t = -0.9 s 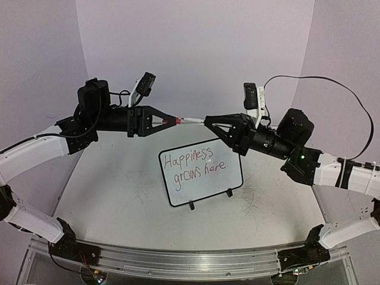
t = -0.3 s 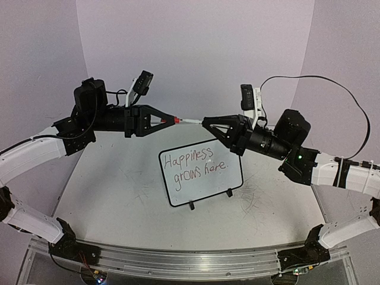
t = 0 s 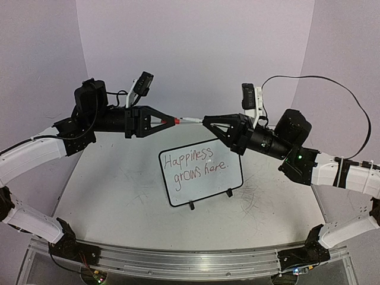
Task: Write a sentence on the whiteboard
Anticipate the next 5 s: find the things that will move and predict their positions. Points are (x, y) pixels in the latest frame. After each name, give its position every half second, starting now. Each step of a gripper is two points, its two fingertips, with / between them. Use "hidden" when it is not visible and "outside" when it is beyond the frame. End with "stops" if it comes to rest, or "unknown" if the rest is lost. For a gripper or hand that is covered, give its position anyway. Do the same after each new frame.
white marker: (199, 121) (196, 123) (199, 123) (201, 122) (198, 123) (197, 123) (196, 122) (196, 122) (187, 122) (176, 105) (170, 88)
red marker cap: (170, 121) (171, 121) (169, 120) (169, 119) (169, 119) (169, 119) (168, 119) (168, 119) (168, 120) (159, 104) (153, 89)
left gripper: (175, 118)/(175, 124) (175, 118)/(175, 124) (174, 117)/(174, 123) (173, 116)/(173, 122) (173, 116)/(173, 122) (173, 116)/(173, 122) (172, 116)/(172, 122) (173, 116)/(173, 123) (172, 117)/(173, 123) (163, 101)/(164, 107) (158, 86)/(158, 91)
right gripper: (204, 118)/(202, 123) (202, 120)/(200, 126) (204, 121)/(203, 126) (205, 119)/(204, 125) (203, 120)/(202, 126) (202, 120)/(200, 126) (200, 120)/(199, 125) (201, 119)/(199, 125) (191, 119)/(190, 125) (176, 102)/(176, 106) (170, 85)/(169, 91)

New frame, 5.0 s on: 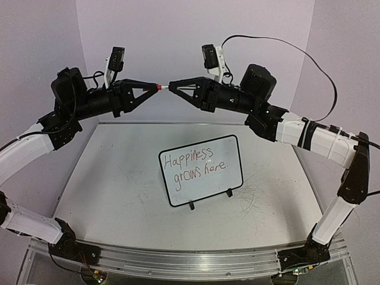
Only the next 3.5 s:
white marker: (169, 87) (174, 101) (141, 132) (128, 163) (126, 175) (124, 184) (126, 187) (126, 187)
red marker cap: (153, 88) (156, 103) (127, 132) (117, 162) (115, 177) (113, 190) (114, 195) (115, 195)
left gripper: (157, 85)/(158, 90) (161, 100)/(161, 105) (133, 130)/(132, 134) (122, 159)/(121, 164) (119, 171)/(116, 180) (113, 172)/(104, 187) (98, 116)/(95, 122) (97, 61)/(99, 64)
right gripper: (169, 84)/(169, 90) (194, 128)/(193, 133) (212, 121)/(212, 125) (222, 118)/(222, 122) (222, 123)/(222, 127) (227, 123)/(227, 126) (259, 104)/(258, 107) (300, 76)/(298, 80)

